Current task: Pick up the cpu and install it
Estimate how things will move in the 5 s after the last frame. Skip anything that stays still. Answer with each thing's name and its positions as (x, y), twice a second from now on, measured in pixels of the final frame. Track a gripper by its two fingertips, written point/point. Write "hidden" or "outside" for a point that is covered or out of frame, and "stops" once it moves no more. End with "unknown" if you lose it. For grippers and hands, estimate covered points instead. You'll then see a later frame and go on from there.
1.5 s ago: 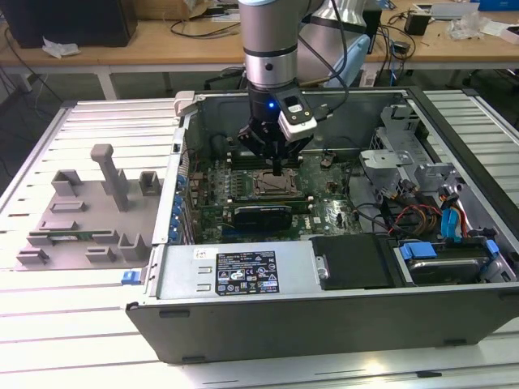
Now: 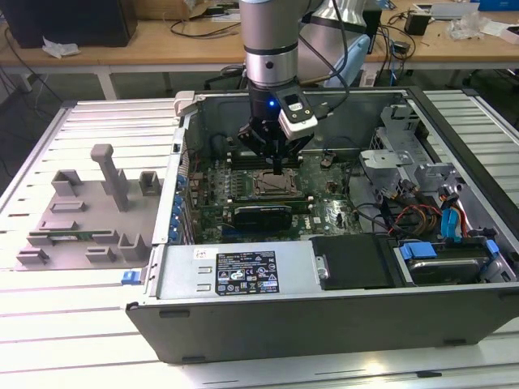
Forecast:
gripper: (278, 175)/(278, 175) (278, 175)/(278, 175) (279, 178)/(279, 178) (280, 182)/(279, 182) (280, 186)/(279, 186) (275, 186)/(275, 186) (272, 187)/(272, 187) (268, 189)/(268, 189) stops

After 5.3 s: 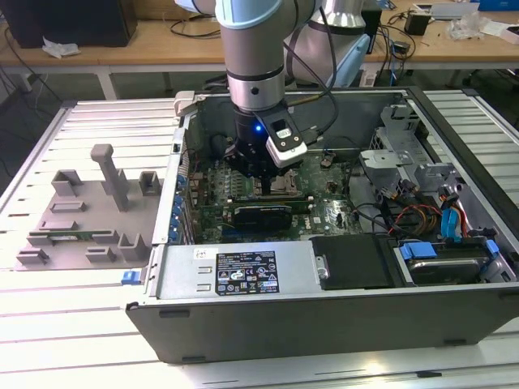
gripper: (267, 193)/(267, 193) (267, 193)/(267, 193) (267, 195)/(267, 195) (267, 196)/(267, 196) (267, 196)/(267, 196) (266, 197)/(266, 197) (263, 196)/(263, 196) (262, 196)/(261, 196) (260, 197)/(259, 197) stops

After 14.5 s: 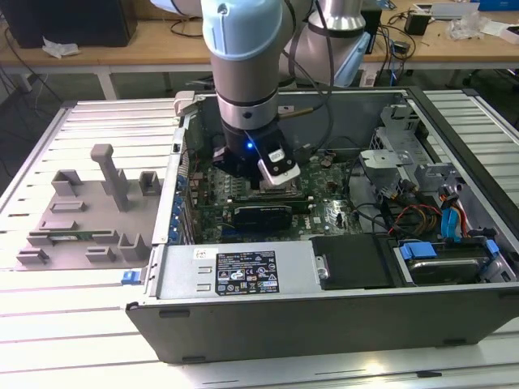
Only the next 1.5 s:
gripper: (256, 189)/(256, 189) (263, 189)/(263, 189) (270, 189)/(270, 189) (276, 185)/(276, 185)

